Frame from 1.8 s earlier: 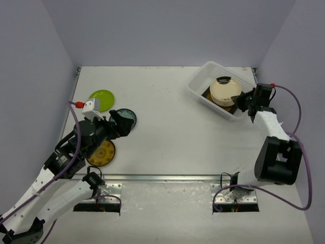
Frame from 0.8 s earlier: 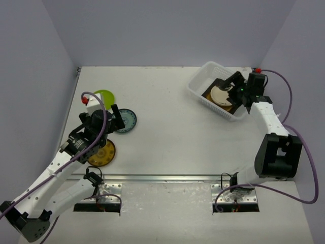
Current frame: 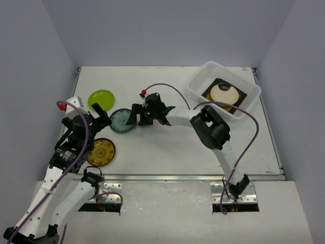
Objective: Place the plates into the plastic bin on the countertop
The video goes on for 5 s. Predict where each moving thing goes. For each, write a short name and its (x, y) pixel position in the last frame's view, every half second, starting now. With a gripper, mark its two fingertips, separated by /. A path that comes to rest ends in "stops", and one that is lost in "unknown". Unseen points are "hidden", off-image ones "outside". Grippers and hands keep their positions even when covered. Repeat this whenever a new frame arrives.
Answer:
blue patterned plate: (123, 120) (125, 122) (193, 97) (226, 92) (225, 95) stops
lime green plate: (101, 101) (101, 101) (101, 101) (101, 101) (101, 101) (101, 101) (101, 101) (101, 101) (104, 100) (139, 103) (168, 118)
robot's left gripper: (86, 120)/(105, 113) (89, 120)/(108, 113) (91, 120)/(111, 114) (94, 119)/(113, 115) (94, 120)/(113, 114) (87, 122)/(95, 107) (85, 113)/(89, 104) (89, 112)/(91, 108) (93, 108)/(93, 108) (123, 107)/(123, 107) (163, 125)/(163, 125)
robot's right gripper: (128, 123)/(139, 124) (136, 120)/(136, 120) (184, 101)/(184, 101) (238, 102)/(238, 102) (234, 92)/(239, 106) (203, 108)/(213, 115) (199, 121)/(208, 125) (201, 121)/(210, 125) (200, 122)/(210, 126) (192, 126)/(197, 129) (183, 127)/(184, 128)

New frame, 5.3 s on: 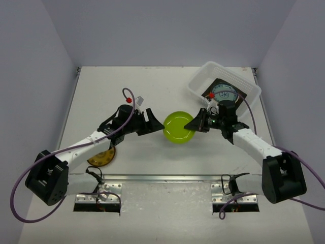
lime green plate: (179, 127) (229, 101) (231, 91) (226, 94) stops
yellow patterned plate: (100, 152) (100, 152) (100, 152) (100, 152) (100, 152) (100, 152) (102, 151) (131, 129) (204, 84) (226, 93) (225, 93)
robot's left gripper: (154, 128)/(163, 127) (136, 121)/(151, 125) (136, 132)/(150, 137) (126, 128)/(142, 131) (97, 120)/(117, 116) (75, 125)/(93, 116) (75, 125)/(93, 116) (78, 124)/(97, 116) (80, 123)/(99, 116) (82, 123)/(101, 116) (93, 120)/(113, 115)
robot's right gripper: (185, 127)/(186, 127) (235, 106)/(235, 106) (232, 82)/(236, 96) (227, 91)/(234, 105) (164, 107)/(176, 106) (117, 155)/(128, 152) (111, 148)/(113, 148) (144, 127)/(144, 127) (229, 91)/(229, 91) (233, 90)/(238, 102) (229, 90)/(243, 98)

